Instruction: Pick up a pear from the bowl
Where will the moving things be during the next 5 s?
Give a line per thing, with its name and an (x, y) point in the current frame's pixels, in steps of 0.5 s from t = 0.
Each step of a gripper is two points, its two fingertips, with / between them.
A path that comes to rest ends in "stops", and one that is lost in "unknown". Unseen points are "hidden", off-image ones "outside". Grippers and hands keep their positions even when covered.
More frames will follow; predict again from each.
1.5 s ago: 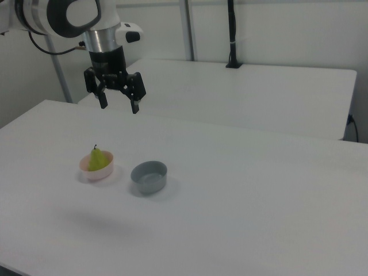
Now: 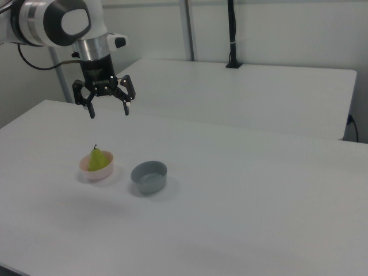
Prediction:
green pear: (98, 161) (98, 161) (98, 161) (98, 161) (98, 161) (98, 161) (95, 148) (90, 129) (93, 115) (115, 113) (152, 130)
gripper: (127, 114)/(96, 117) (104, 125)/(78, 125) (106, 140)/(81, 139) (106, 154)/(82, 153) (108, 160)/(85, 159) (104, 161)/(90, 161) (99, 145)/(85, 144) (96, 123)/(81, 123) (96, 112)/(80, 110) (123, 111)/(105, 109) (171, 117)/(152, 116)

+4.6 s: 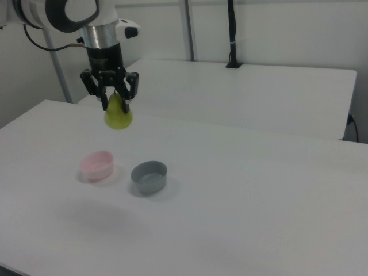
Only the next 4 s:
green pear: (118, 113) (156, 132) (194, 151) (214, 170) (218, 181) (219, 185) stops
gripper: (127, 111)/(108, 110) (178, 120)/(159, 118) (213, 147)/(196, 145) (226, 172)/(209, 170) (227, 184)/(211, 182) (234, 185)/(206, 181) (215, 156)/(187, 153) (172, 125)/(144, 119) (149, 116)/(125, 108)

